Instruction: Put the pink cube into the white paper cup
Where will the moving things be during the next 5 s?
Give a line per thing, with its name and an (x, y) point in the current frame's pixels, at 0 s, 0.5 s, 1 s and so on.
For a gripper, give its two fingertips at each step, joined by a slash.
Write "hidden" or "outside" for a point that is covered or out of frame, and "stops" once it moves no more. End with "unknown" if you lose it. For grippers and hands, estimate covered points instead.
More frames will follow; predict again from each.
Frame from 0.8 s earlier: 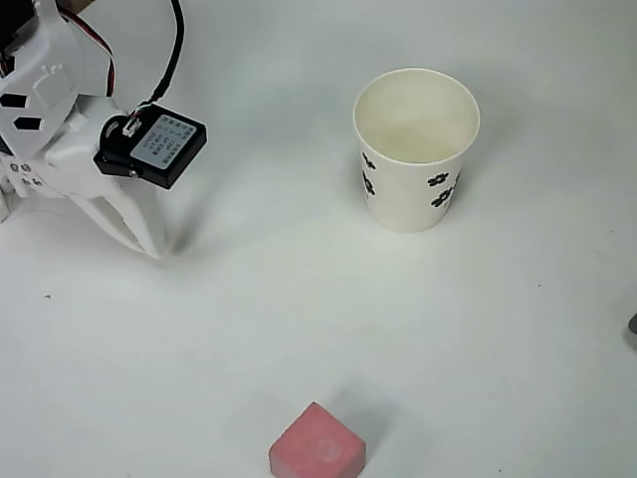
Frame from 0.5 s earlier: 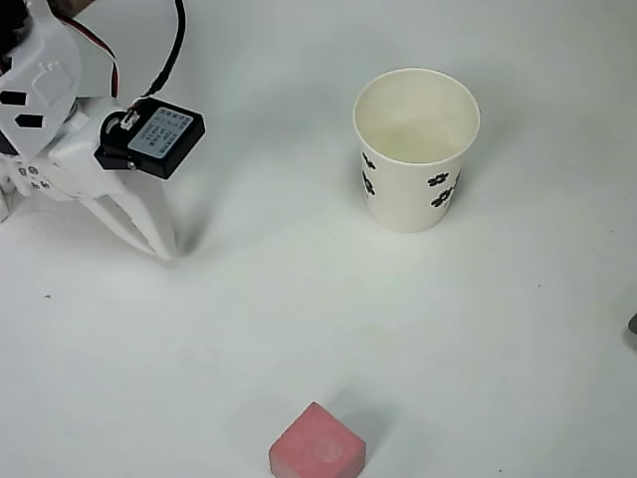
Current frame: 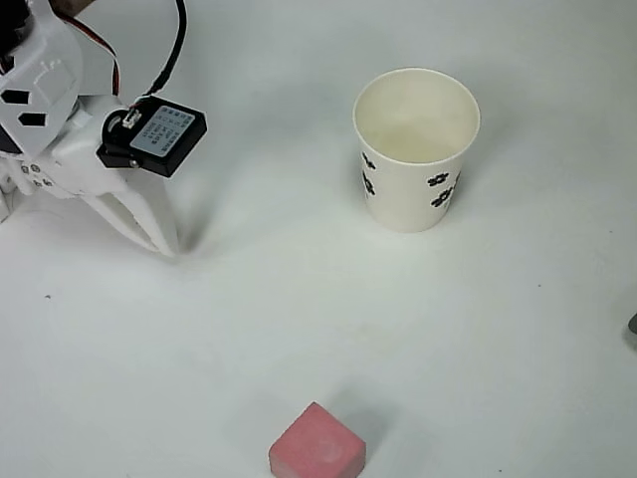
pink cube: (317, 448) (317, 448) (317, 448) (317, 448) (317, 448) (317, 448) (317, 448) (317, 448) (319, 438) (326, 388) (334, 338)
white robot gripper: (165, 254)/(176, 254) (168, 243)/(179, 244) (159, 244)/(171, 246) (148, 271)/(187, 284) (175, 318)/(242, 340) (215, 367)/(298, 394) (248, 414)/(351, 443) (262, 439)/(362, 463) (275, 448)/(371, 467) (282, 394)/(377, 413) (289, 340)/(383, 360)

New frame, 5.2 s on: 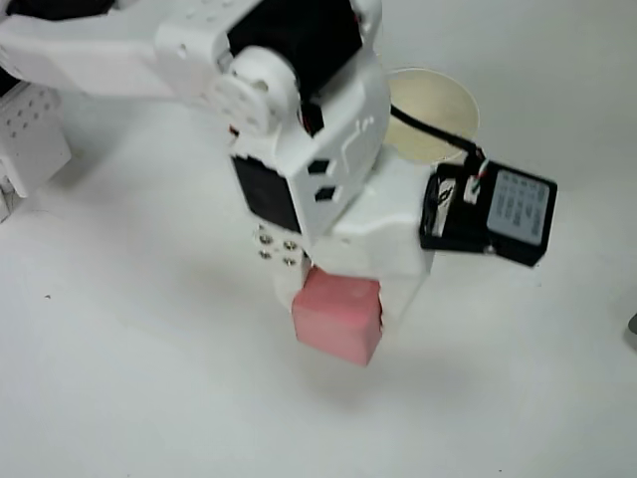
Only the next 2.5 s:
pink cube: (337, 315) (381, 130) (393, 51) (400, 76) (407, 115) (413, 154)
white robot gripper: (293, 315)/(386, 335) (333, 141)/(431, 151) (348, 69)/(438, 64) (342, 67)/(444, 57) (332, 76)/(449, 61) (323, 85)/(455, 66)

